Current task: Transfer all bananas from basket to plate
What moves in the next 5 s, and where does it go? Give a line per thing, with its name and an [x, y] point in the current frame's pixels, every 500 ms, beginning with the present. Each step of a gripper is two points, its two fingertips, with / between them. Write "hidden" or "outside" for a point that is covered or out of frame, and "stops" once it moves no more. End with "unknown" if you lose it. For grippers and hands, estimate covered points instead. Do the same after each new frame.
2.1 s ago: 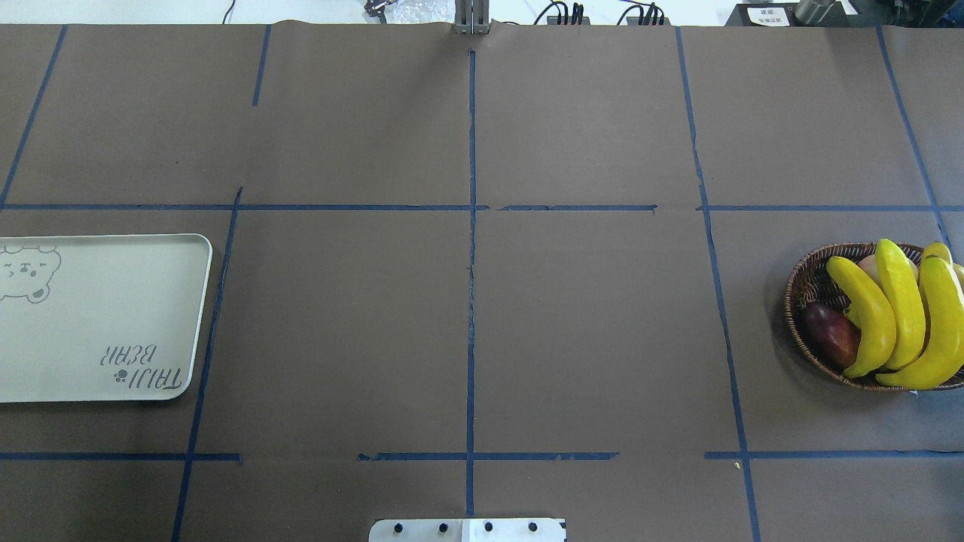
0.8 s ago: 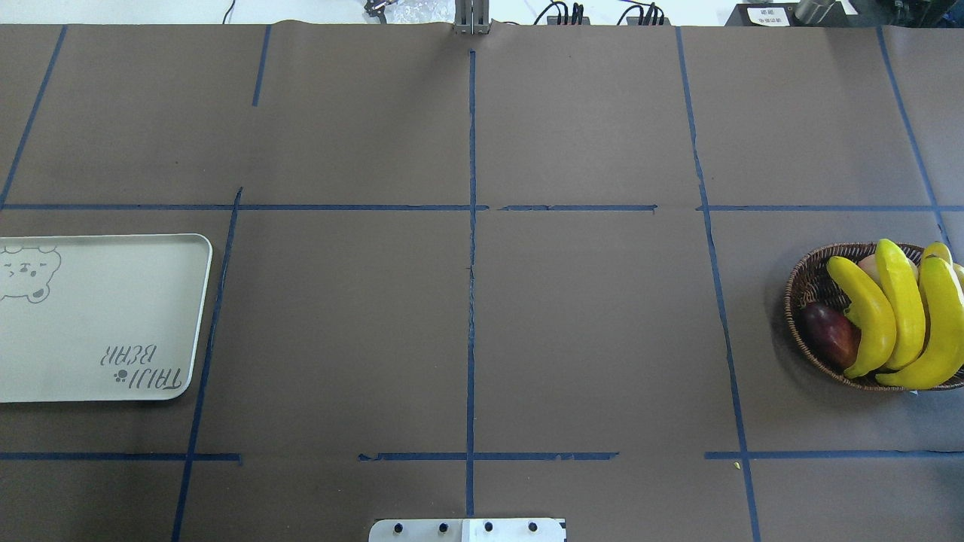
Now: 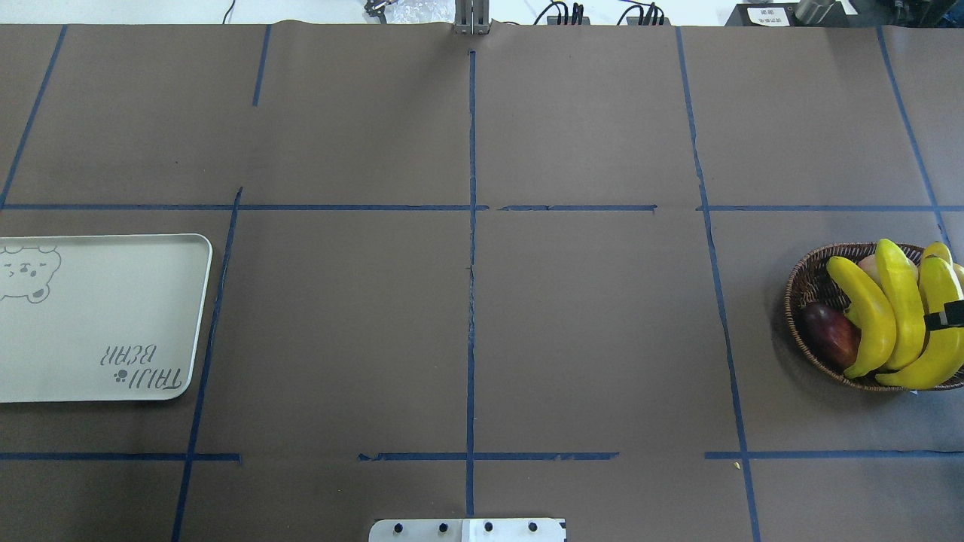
large yellow banana: [937, 330] [937, 329] [939, 328] [945, 327] [952, 325] [851, 268] [725, 202] [626, 191] [558, 209] [492, 217] [447, 227]
bright yellow banana: [902, 303] [901, 303] [896, 303] [889, 303] [883, 304] stops
curved yellow banana: [868, 315] [867, 315] [864, 315] [839, 313] [814, 312] stops
robot's left gripper: outside outside outside outside outside outside outside outside/[45, 134] [148, 143]/[197, 140] [263, 137]/[315, 124] [354, 165]/[405, 149]
robot's right gripper: [928, 322]/outside [924, 332]/outside [927, 332]/[952, 334] [940, 330]/outside [952, 318]/outside [886, 253]/[906, 253] [708, 212]/[727, 206] [609, 201]/[631, 195] [545, 219]/[571, 213] [475, 226]/[503, 223] [433, 238]/[462, 236]

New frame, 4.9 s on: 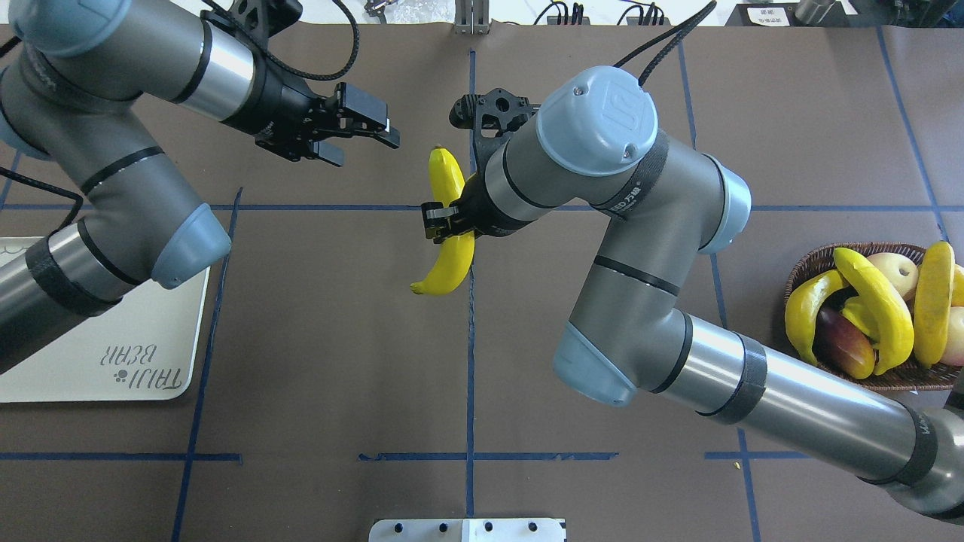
large yellow banana: [449, 226] [435, 234] [428, 233] [425, 233] [426, 231] [428, 230] [429, 230] [430, 231] [392, 225] [299, 210] [207, 194]
robot's left gripper: [343, 159]/[394, 142] [382, 182]/[433, 163] [401, 185]/[450, 161] [413, 198]/[456, 176] [414, 200]/[452, 180] [414, 198]/[452, 177] [419, 194]/[454, 172] [427, 191]/[449, 177] [426, 190]/[447, 177] [394, 181]/[415, 168] [232, 143]/[251, 126]
robot's right gripper: [437, 237]/[467, 234] [421, 243]/[451, 240] [414, 243]/[445, 240] [412, 242]/[443, 239] [413, 240]/[444, 238] [414, 239]/[445, 236] [415, 239]/[446, 236] [415, 238]/[446, 235] [401, 234]/[464, 228] [403, 227]/[468, 222] [426, 217]/[491, 214]

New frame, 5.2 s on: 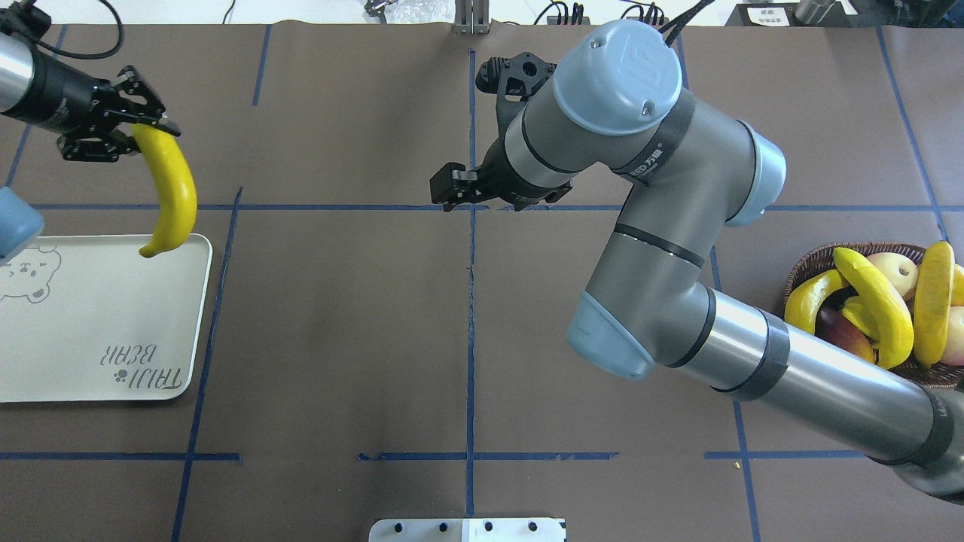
large yellow banana: [170, 188] [40, 282] [6, 306] stops
robot's left gripper: [161, 154]/[179, 136] [34, 245]/[57, 232] outside/[18, 268] outside/[8, 255] outside/[8, 210] outside/[35, 178] outside/[44, 175] stops
robot's right gripper: [450, 204]/[514, 203] [517, 174]/[581, 178] [534, 170]/[597, 174] [544, 162]/[606, 166] [627, 189]/[690, 185] [781, 267]/[844, 249] [828, 282]/[894, 271] [859, 304]/[920, 288] [864, 313]/[920, 297] [859, 319]/[907, 305] [867, 323]/[897, 314]

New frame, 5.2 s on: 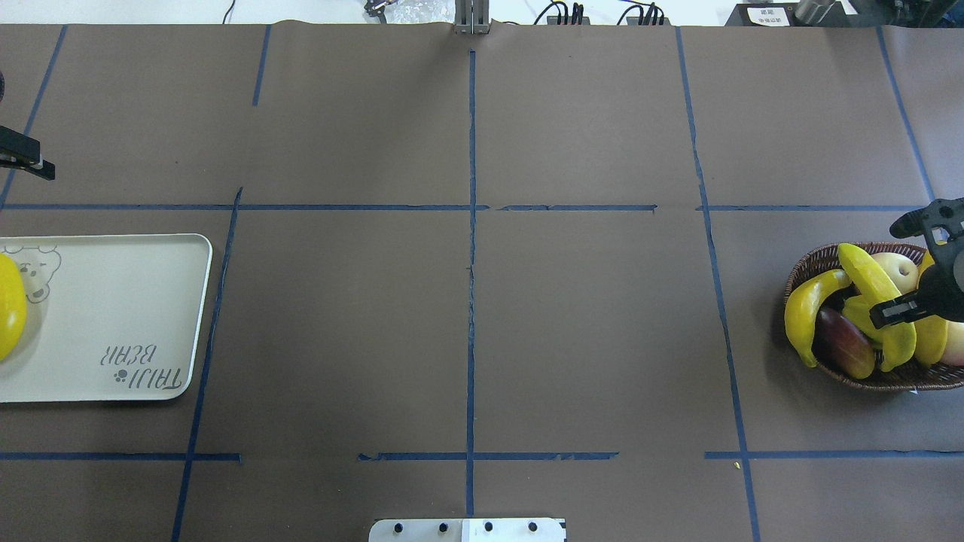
bright yellow banana: [883, 303] [794, 271] [706, 239] [614, 218] [509, 242] [457, 258] [446, 265] stops
robot's left gripper: outside/[50, 174] outside/[55, 172] [78, 176]/[136, 163] [237, 188]/[293, 166] [317, 189]/[371, 156] [383, 204]/[434, 164] [409, 239]/[461, 202] [421, 254]/[470, 221] [438, 252]/[470, 231] [444, 250]/[475, 229] [449, 248]/[473, 231]
robot's right gripper: [876, 320]/[900, 313] [877, 286]/[902, 280] [750, 230]/[774, 228] [592, 230]/[616, 232] [486, 260]/[509, 262] [440, 276]/[464, 279] [433, 278]/[457, 281] stops

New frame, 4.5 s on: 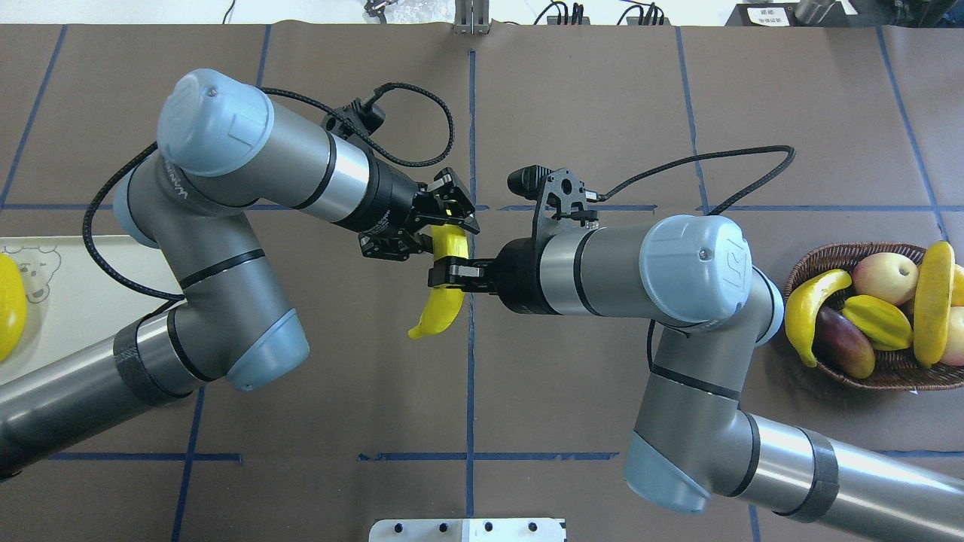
bright yellow banana: [446, 267] [446, 271] [422, 257] [366, 226] [231, 208] [111, 259] [35, 303] [21, 307] [28, 308] stops
robot's left gripper: [444, 250]/[475, 229] [449, 248]/[473, 231] [432, 235]/[454, 220] [368, 205]/[388, 188] [225, 185]/[243, 166] [89, 239]/[112, 225] [34, 277]/[60, 267] [19, 285]/[45, 276] [5, 279]/[40, 268] outside/[24, 225] outside/[51, 188]
robot's right gripper: [432, 278]/[456, 281] [428, 276]/[454, 280] [424, 250]/[479, 261] [470, 211]/[528, 229] [548, 191]/[609, 203] [649, 176]/[715, 171] [716, 167]/[781, 155] [721, 166]/[785, 154] [721, 164]/[786, 152] [759, 163]/[824, 150] [883, 232]/[948, 212]

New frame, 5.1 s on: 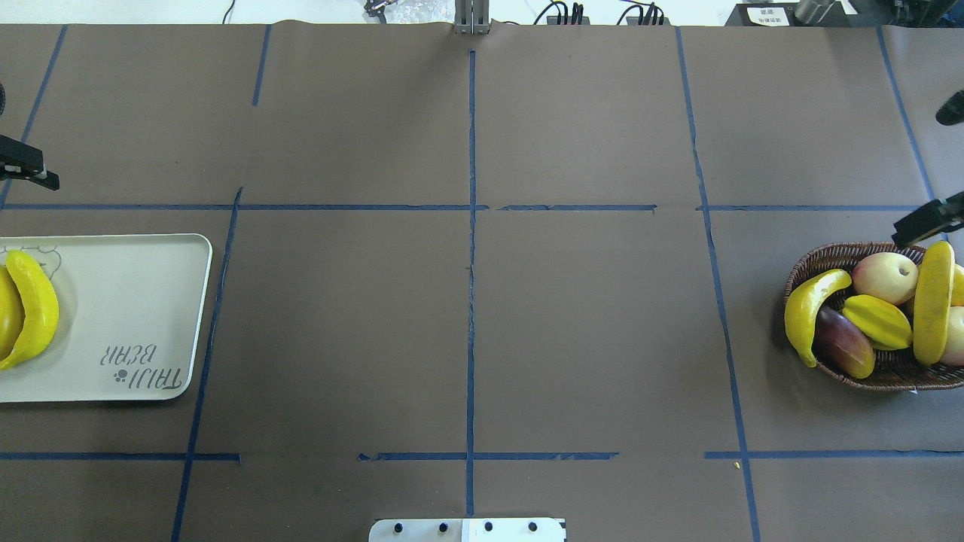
golden yellow banana: [934, 303] [934, 303] [934, 303] [934, 303] [934, 303] [938, 306] [948, 291] [910, 264] [832, 236] [742, 215] [620, 213]
robot's left gripper: outside/[53, 186] [4, 195]/[63, 177] [7, 196]/[65, 177] [8, 196]/[66, 177] [8, 196]/[66, 178] [8, 196]/[66, 178] [9, 195]/[67, 177] [11, 193]/[68, 175] [42, 189]/[98, 173] [142, 192]/[196, 176] [265, 187]/[318, 158]
robot's right gripper: [896, 241]/[961, 221] [951, 271]/outside [924, 288]/outside [916, 297]/outside [909, 308]/outside [913, 315]/outside [930, 309]/[961, 302] outside [853, 250]/[884, 244] [718, 201]/[743, 203] [602, 203]/[621, 210]

